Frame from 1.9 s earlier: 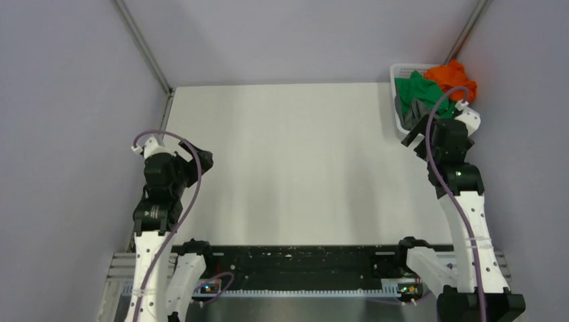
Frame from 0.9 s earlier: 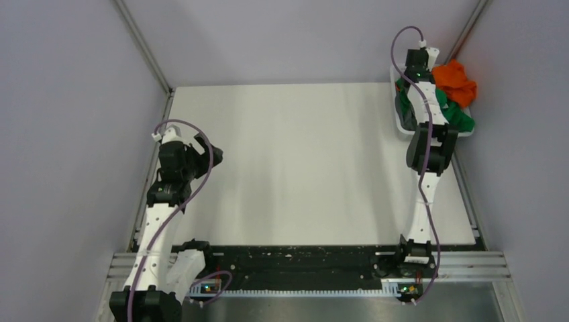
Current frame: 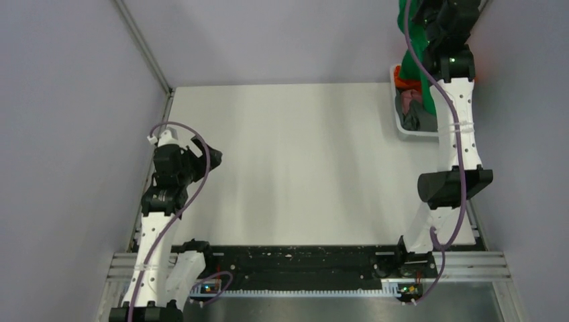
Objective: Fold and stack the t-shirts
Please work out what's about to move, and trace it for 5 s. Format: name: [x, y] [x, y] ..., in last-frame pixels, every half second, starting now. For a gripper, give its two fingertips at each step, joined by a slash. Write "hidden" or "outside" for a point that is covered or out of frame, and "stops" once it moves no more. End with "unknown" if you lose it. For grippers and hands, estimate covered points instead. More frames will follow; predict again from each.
green t-shirt: [421, 50] [347, 64] [266, 141] [281, 190] [281, 190] [281, 190] [281, 174] [281, 157] [305, 158] [298, 172] [300, 175]
robot's left gripper: [200, 167]/[219, 152] [198, 167]/[218, 152] [197, 170]/[216, 154] [215, 185]/[233, 170] [236, 172]/[254, 161] [243, 168]/[246, 166] [241, 153]/[241, 153] [198, 131]/[198, 131] [155, 120]/[155, 120] [190, 85]/[190, 85] [212, 113]/[232, 102]
robot's right gripper: outside outside [319, 65]/[320, 65] [350, 157]/[377, 157] [334, 154]/[355, 149] [339, 158]/[347, 156] [351, 141]/[351, 141] [378, 119]/[378, 119] [427, 93]/[427, 92] [392, 62]/[392, 62] [332, 102]/[344, 98]

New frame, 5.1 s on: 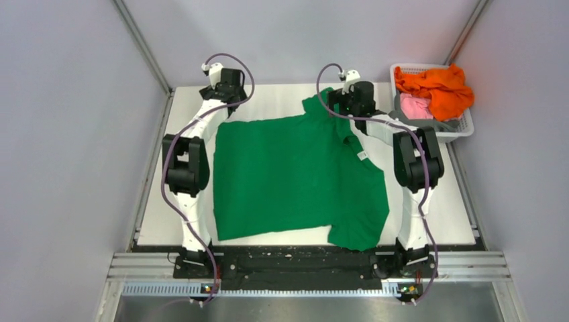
green t-shirt: [300, 175] [300, 175] [301, 169] [302, 162] [302, 158] [302, 158] [302, 159] [301, 159] [299, 160] [297, 161] [296, 164]
robot's left gripper: [216, 108]/[236, 98] [230, 143]/[251, 132] [233, 161]/[253, 150] [232, 143]/[251, 131] [228, 144]/[248, 133] [212, 215]/[232, 199] [212, 218]/[223, 204] [219, 206]/[219, 206] [212, 205]/[212, 205] [213, 206]/[213, 206] [212, 212]/[212, 212]
robot's right gripper: [326, 106]/[346, 99] [321, 121]/[341, 113] [326, 135]/[345, 133] [333, 118]/[352, 121] [340, 128]/[361, 131] [355, 151]/[377, 159] [356, 151]/[378, 159] [359, 153]/[381, 161] [335, 187]/[360, 186] [335, 240]/[348, 234] [345, 238]/[346, 238]

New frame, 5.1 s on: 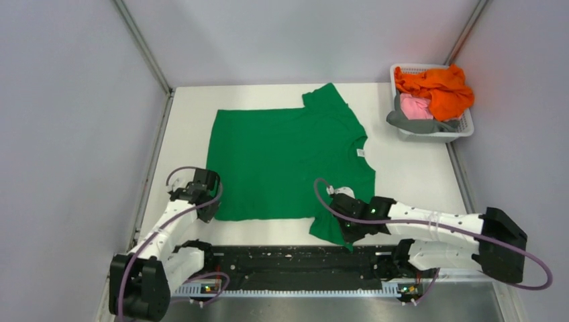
green t-shirt: [295, 165] [290, 158] [292, 148] [292, 144] [292, 143] [292, 143] [291, 143] [291, 142] [293, 145] [301, 162] [311, 182]
robot's left gripper: [212, 214]/[212, 214] [218, 200]/[218, 200] [216, 179]/[216, 179] [215, 162]/[215, 162] [207, 163]/[221, 145] [219, 179]/[236, 162] [221, 179]/[237, 163] [222, 177]/[239, 160] [231, 169]/[247, 153] [237, 189]/[255, 174] [242, 206]/[260, 190]
robot's right gripper: [345, 238]/[345, 238] [339, 203]/[339, 203] [347, 159]/[348, 159] [348, 143]/[348, 143] [336, 127]/[357, 128] [314, 157]/[335, 156] [305, 149]/[326, 147] [302, 125]/[323, 123] [318, 156]/[340, 155] [334, 189]/[357, 192] [346, 205]/[370, 210]

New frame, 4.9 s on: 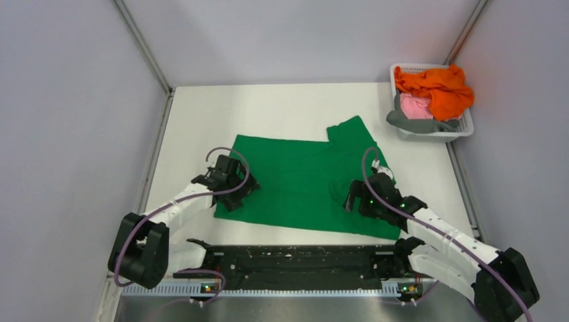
robot's left gripper: [242, 205]/[260, 190] [243, 206]/[261, 190] [244, 211]/[262, 195] [226, 171]/[245, 155] [213, 148]/[228, 136] [219, 146]/[230, 137] [226, 151]/[229, 148] [228, 154]/[228, 154] [228, 156]/[228, 156] [226, 159]/[226, 159] [222, 145]/[222, 145]
robot's right gripper: [345, 205]/[368, 210] [348, 198]/[373, 203] [349, 190]/[373, 195] [348, 156]/[372, 162] [339, 118]/[364, 122] [331, 112]/[353, 113] [327, 104]/[349, 105] [326, 109]/[345, 110] [336, 116]/[344, 117] [345, 122]/[346, 122] [354, 127]/[354, 127]

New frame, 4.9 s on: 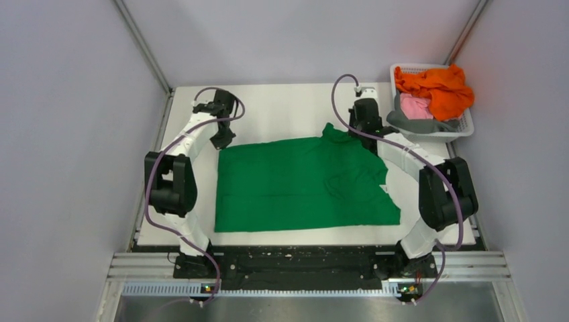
green t-shirt: [309, 183] [308, 189] [307, 196] [307, 197] [306, 195] [302, 185] [293, 167] [296, 163] stops
robot's left gripper: [222, 148]/[222, 148] [223, 159]/[223, 159] [221, 175]/[221, 175] [215, 190]/[226, 183] [221, 187]/[243, 175] [233, 197]/[254, 186] [267, 206]/[288, 194] [288, 213]/[310, 204] [257, 208]/[281, 198] [258, 227]/[267, 224] [270, 229]/[270, 229]
robot's right gripper: [353, 126]/[354, 126] [356, 146]/[356, 146] [365, 170]/[366, 170] [364, 188]/[371, 188] [346, 185]/[371, 189] [336, 165]/[357, 173] [301, 119]/[320, 119] [284, 112]/[301, 110] [307, 121]/[329, 120] [313, 218]/[333, 210] [312, 232]/[324, 225]

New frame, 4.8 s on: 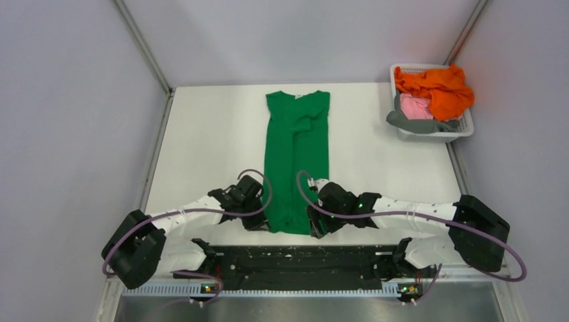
green t-shirt: [296, 164] [297, 165] [298, 160] [298, 145] [298, 140] [298, 138] [298, 137] [298, 137] [298, 137] [298, 139] [298, 145]
robot's left gripper: [269, 228]/[269, 228] [270, 230]/[270, 230] [275, 218]/[275, 218] [279, 168]/[280, 168] [275, 149]/[275, 148] [271, 143]/[274, 142] [254, 133]/[274, 122] [257, 182]/[273, 172] [268, 181]/[270, 179] [270, 180]/[270, 180] [269, 196]/[269, 196]
robot's right gripper: [312, 233]/[326, 225] [322, 227]/[323, 227] [323, 214]/[323, 214] [321, 171]/[321, 171] [326, 150]/[326, 150] [322, 143]/[324, 143] [313, 128]/[335, 129] [324, 176]/[344, 178] [326, 177]/[335, 179] [328, 181]/[329, 181] [331, 196]/[331, 196]

